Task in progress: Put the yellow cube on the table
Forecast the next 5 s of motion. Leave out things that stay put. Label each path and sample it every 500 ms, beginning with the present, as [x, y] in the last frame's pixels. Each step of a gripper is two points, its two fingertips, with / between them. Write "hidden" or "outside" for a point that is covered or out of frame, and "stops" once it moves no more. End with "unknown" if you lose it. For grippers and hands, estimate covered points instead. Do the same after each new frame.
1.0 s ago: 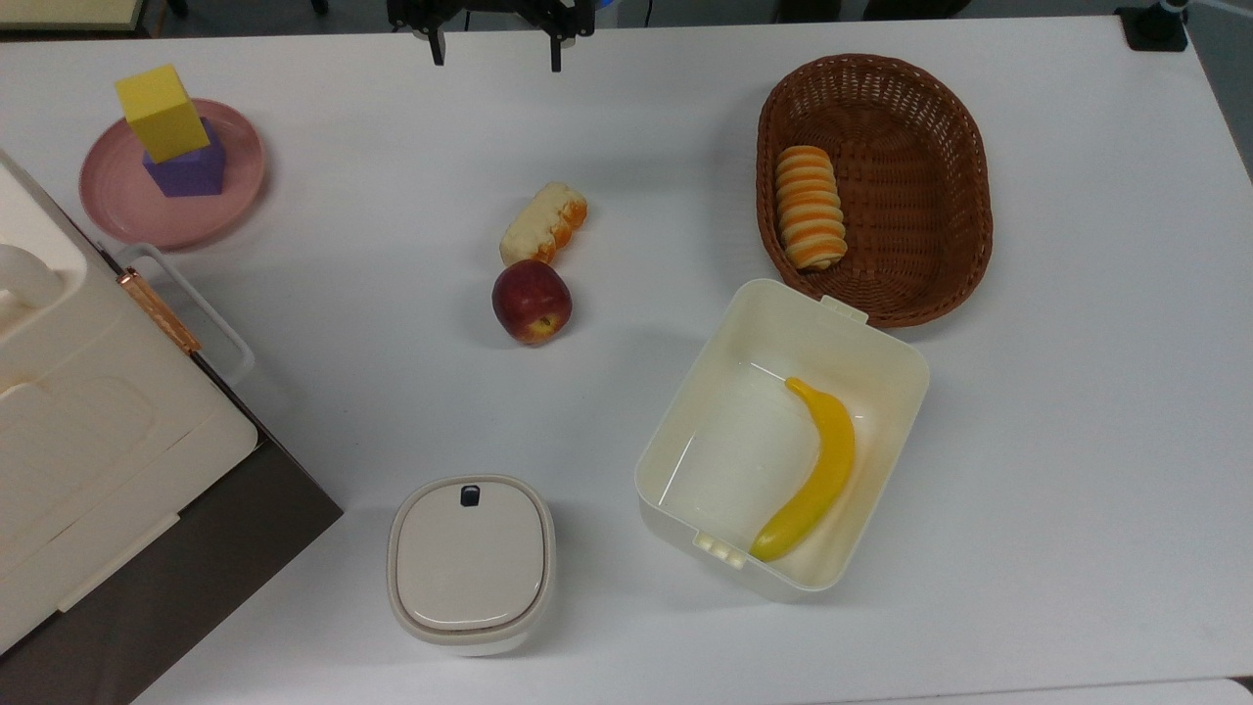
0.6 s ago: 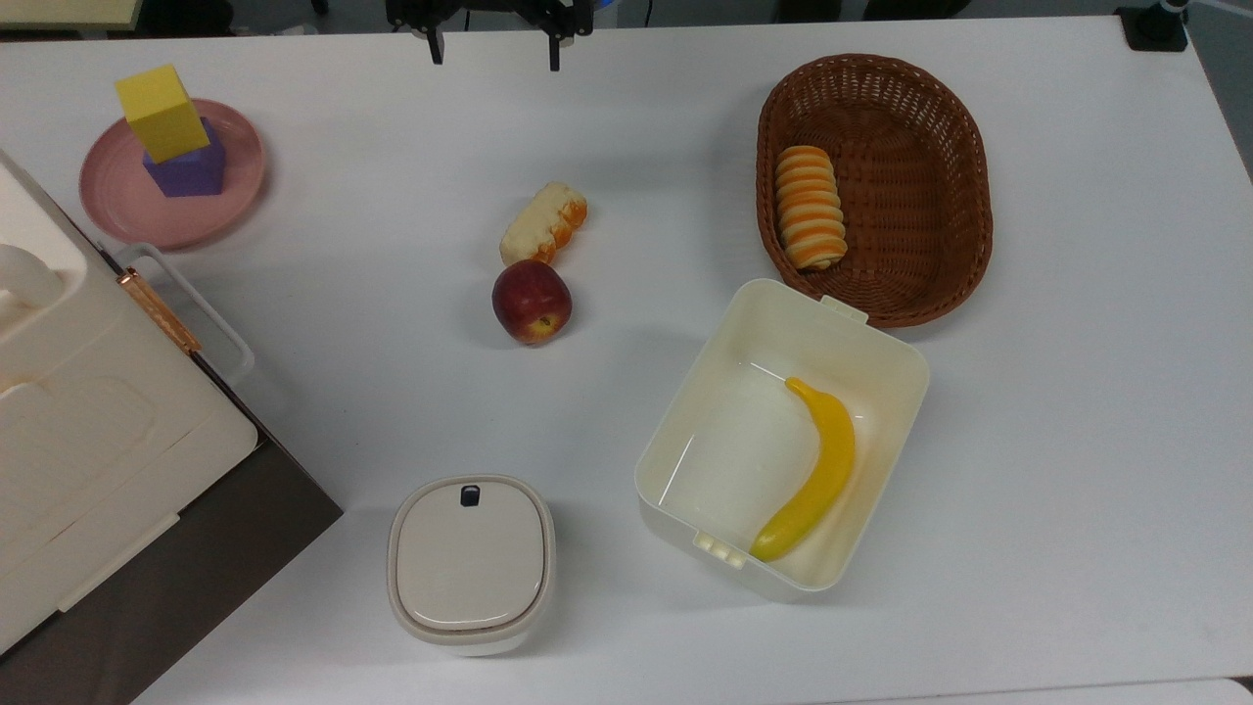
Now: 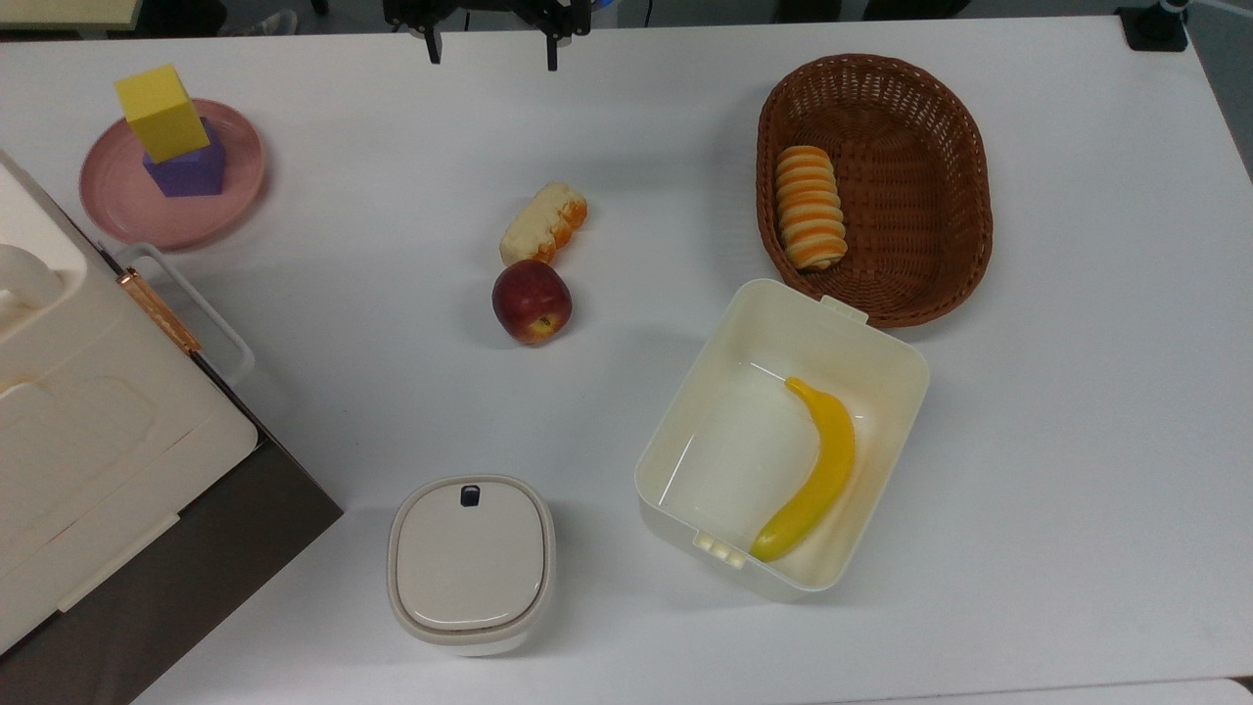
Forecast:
yellow cube: [163, 112] [163, 112] [163, 112] [163, 112] [163, 112] [163, 112] [163, 112] [161, 112] [154, 119] [221, 166] [342, 225]
gripper: [442, 55]/[548, 60] [451, 63]/[554, 54] [461, 77]/[557, 83] [480, 127]/[561, 157] [386, 121]/[470, 140] [236, 88]/[326, 83] [121, 73]/[213, 57] [100, 108]/[190, 95] [123, 118]/[178, 109] [191, 162]/[245, 157] [302, 205]/[359, 203]

